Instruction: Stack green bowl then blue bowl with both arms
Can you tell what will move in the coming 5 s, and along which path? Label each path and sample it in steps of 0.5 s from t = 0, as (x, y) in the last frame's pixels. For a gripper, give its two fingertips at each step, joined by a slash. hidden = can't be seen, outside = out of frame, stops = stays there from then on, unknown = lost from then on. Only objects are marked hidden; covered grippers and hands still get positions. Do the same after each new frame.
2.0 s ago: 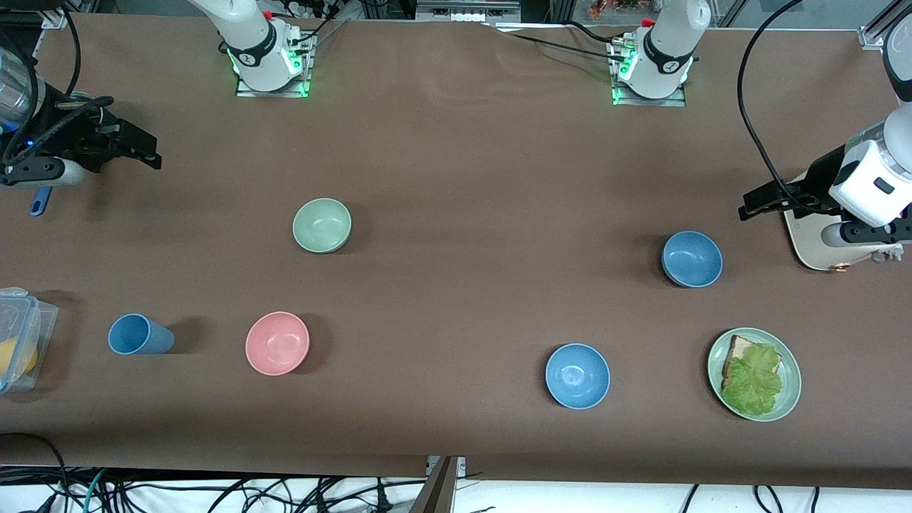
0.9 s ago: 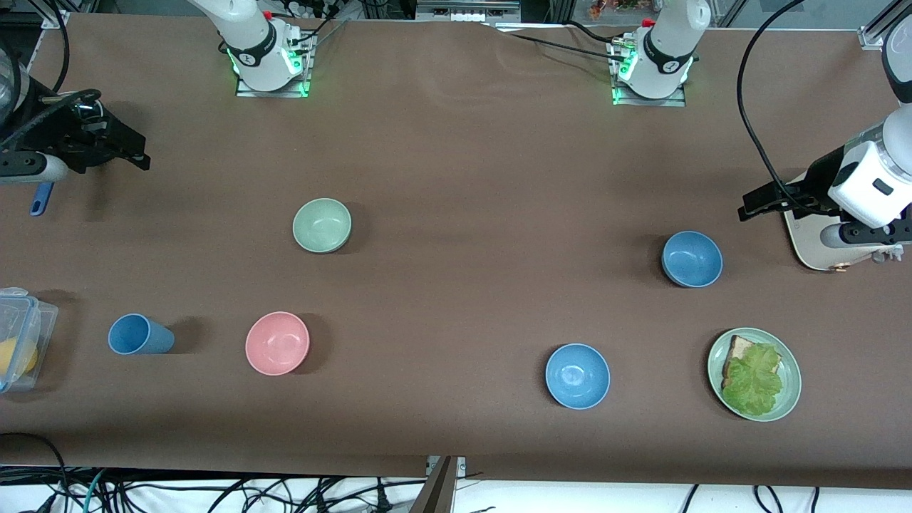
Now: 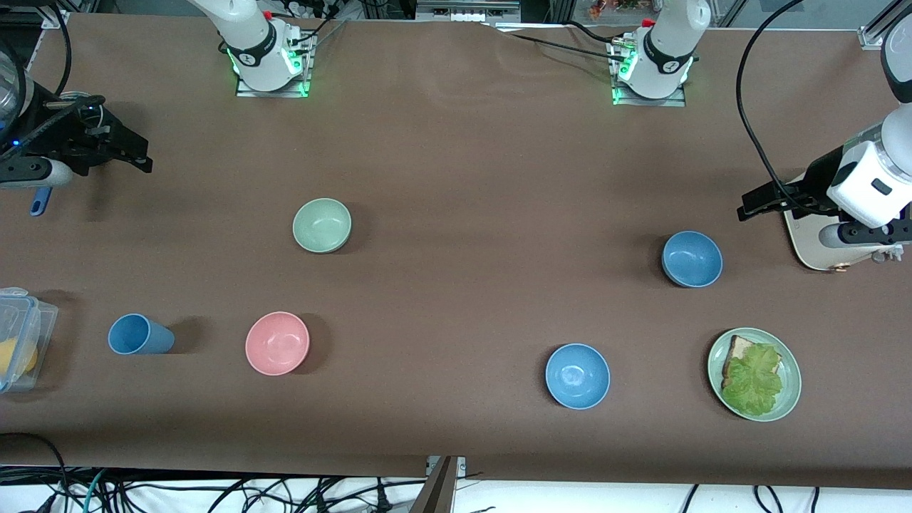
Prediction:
robot's right gripper: (91, 170)/(148, 167) (92, 170)/(149, 167) (93, 170)/(150, 167) (94, 170)/(152, 167) (101, 176)/(158, 172) (109, 186)/(164, 183) (126, 194)/(179, 190) (172, 219)/(219, 215) (231, 229)/(272, 224) (260, 225)/(296, 220) (282, 227)/(303, 225)

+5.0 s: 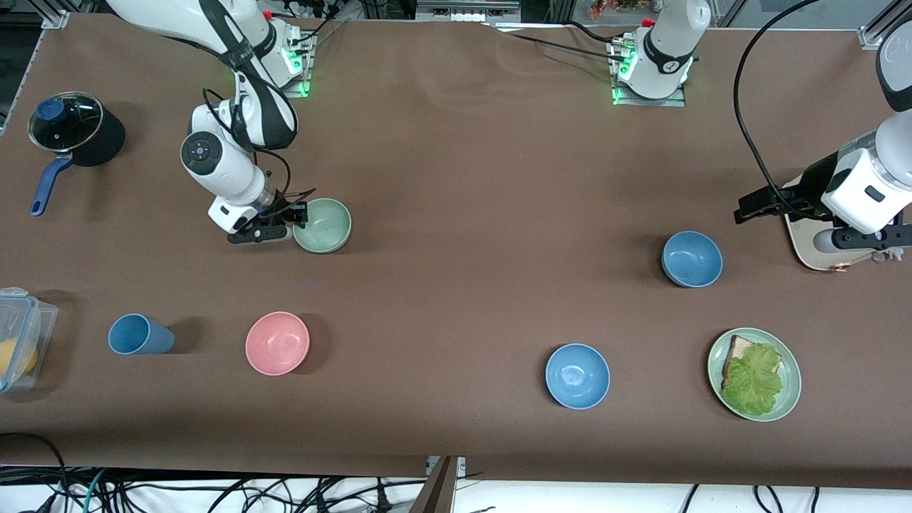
green bowl: (322, 225) (366, 232) (411, 238) (462, 245) (484, 248) stops
blue bowl: (693, 259) (693, 259) (693, 259) (693, 259) (693, 259) (693, 259) (693, 259) (693, 259) (693, 259) (693, 256) (669, 255)
robot's left gripper: (738, 218)/(787, 216) (720, 221)/(766, 219) (713, 221)/(756, 225) (724, 221)/(756, 232) (724, 227)/(755, 238) (724, 239)/(751, 250) (719, 252)/(746, 263) (715, 263)/(742, 272) (706, 263)/(728, 269) (713, 265)/(715, 266) (696, 262)/(697, 263)
robot's right gripper: (283, 227)/(302, 225) (297, 227)/(299, 227) (333, 236)/(335, 236) (432, 242)/(434, 242) (459, 244)/(460, 244) (442, 250)/(464, 255) (339, 262)/(381, 274) (207, 234)/(254, 242) (135, 182)/(184, 188) (114, 179)/(162, 185) (114, 180)/(162, 185)

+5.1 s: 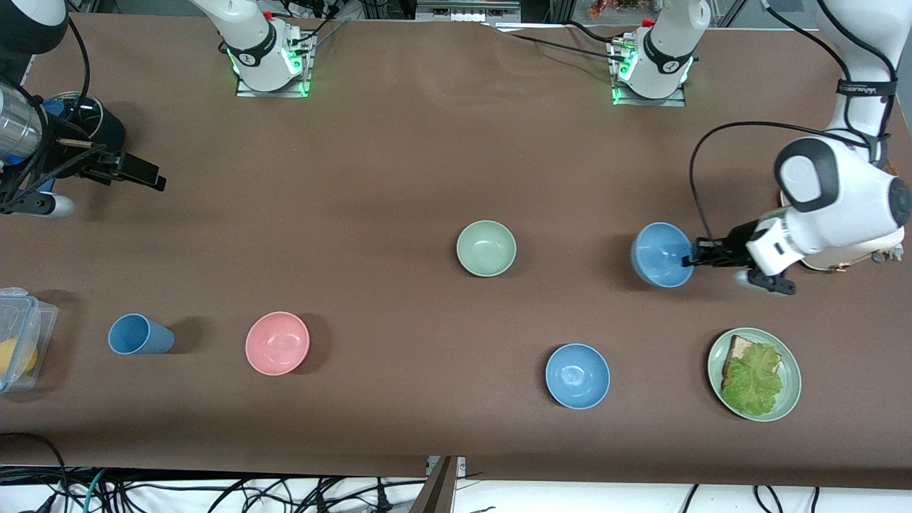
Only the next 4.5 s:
blue bowl: (663, 255) (569, 243) (502, 232) (484, 231) (486, 237) (487, 245) stops
robot's left gripper: (682, 263)/(683, 264) (588, 246)/(590, 246) (524, 234)/(526, 234) (510, 232)/(512, 232) (513, 238)/(515, 238) (503, 242)/(526, 243) (544, 250)/(587, 248) (675, 248)/(722, 240) (749, 227)/(798, 221) (746, 221)/(796, 217)

